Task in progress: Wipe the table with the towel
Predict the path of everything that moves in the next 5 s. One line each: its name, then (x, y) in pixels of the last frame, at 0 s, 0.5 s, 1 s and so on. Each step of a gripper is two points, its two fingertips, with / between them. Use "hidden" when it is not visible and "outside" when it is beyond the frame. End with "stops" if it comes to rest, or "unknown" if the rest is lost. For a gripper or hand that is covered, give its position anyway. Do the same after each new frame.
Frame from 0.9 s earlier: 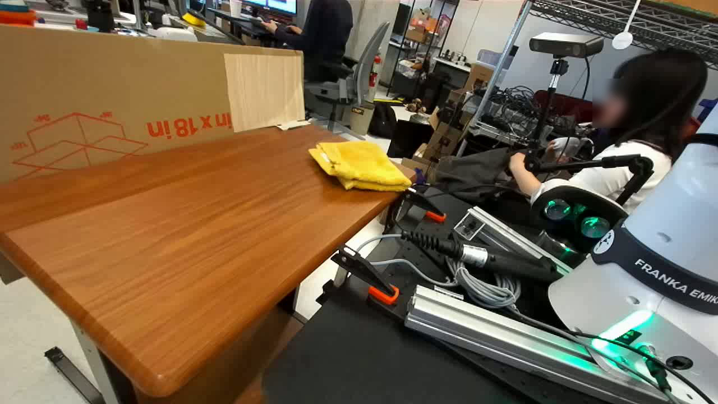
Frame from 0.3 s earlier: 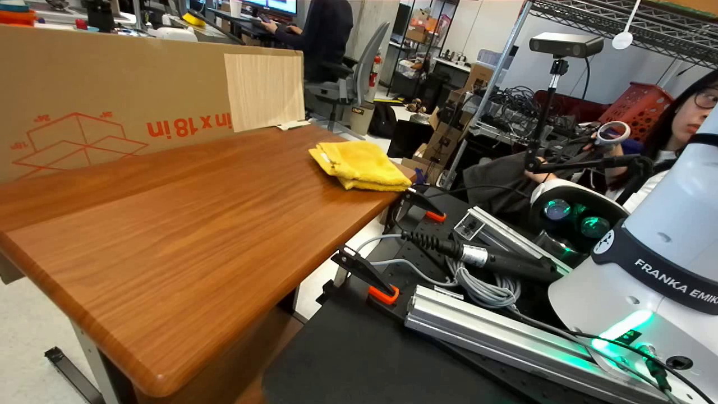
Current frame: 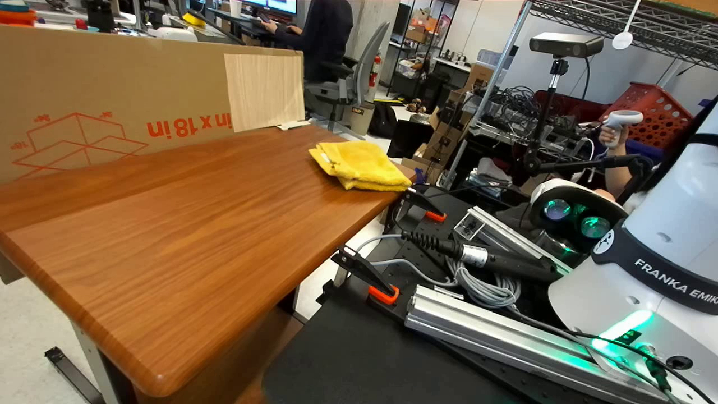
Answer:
yellow towel: (359, 165) (359, 165) (359, 165) (359, 165) (359, 165) (361, 168) (340, 180) (281, 197) (219, 217) (201, 178) (260, 159)
gripper: (473, 0)/outside (464, 8)/(444, 4) (410, 92)/(380, 84) (396, 125)/(365, 119) (386, 150)/(354, 151) (382, 180)/(349, 185) (369, 195)/(336, 204) (315, 214)/(272, 234) (265, 232)/(211, 261) (234, 197)/(173, 204) (270, 181)/(219, 183)

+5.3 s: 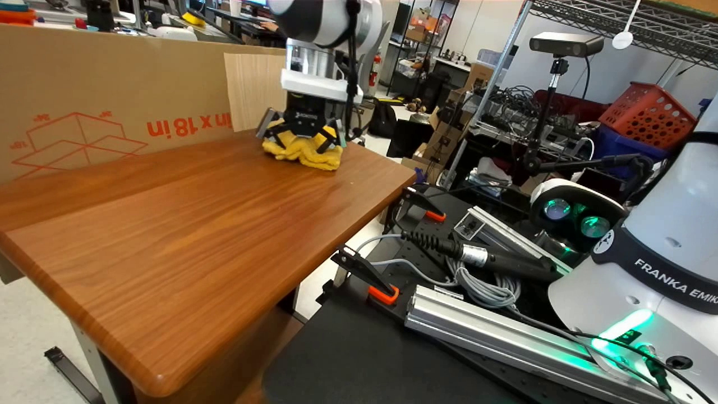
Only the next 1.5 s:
yellow towel: (303, 148) (341, 155) (322, 171) (289, 182)
gripper: (322, 165)/(282, 162) (363, 173)/(327, 173) (346, 188)/(310, 198) (314, 183)/(275, 201)

